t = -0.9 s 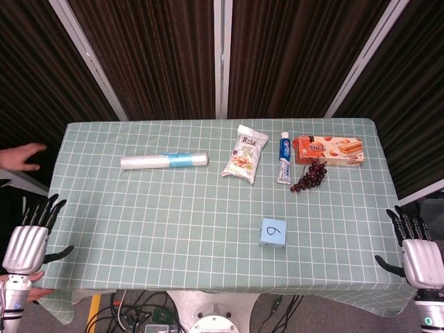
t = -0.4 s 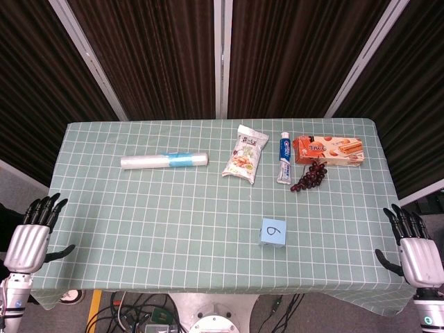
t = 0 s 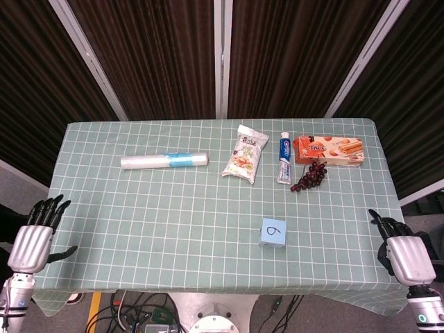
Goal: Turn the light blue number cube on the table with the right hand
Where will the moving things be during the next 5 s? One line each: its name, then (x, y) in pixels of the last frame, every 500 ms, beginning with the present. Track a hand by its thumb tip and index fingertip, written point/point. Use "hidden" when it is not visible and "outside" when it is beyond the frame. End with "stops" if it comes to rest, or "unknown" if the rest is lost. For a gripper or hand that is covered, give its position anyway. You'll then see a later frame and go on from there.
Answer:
light blue number cube: (273, 233) (273, 233) (272, 233) (267, 234) (257, 231) (250, 229) (249, 221) (249, 215) stops
left robot hand: (77, 247)/(70, 200) (78, 247)/(71, 201) (75, 248)/(68, 202) (73, 247)/(66, 201) (70, 248)/(62, 201) (67, 247)/(58, 201) (65, 247)/(55, 201) stops
right robot hand: (380, 254)/(369, 210) (355, 260)/(332, 227) (331, 264)/(304, 240) (307, 263)/(280, 242) (287, 259)/(259, 241) (269, 252)/(243, 237) (262, 240)/(238, 225) (263, 227)/(240, 209) (261, 224)/(239, 206) (261, 221)/(238, 200) (272, 210)/(248, 183)

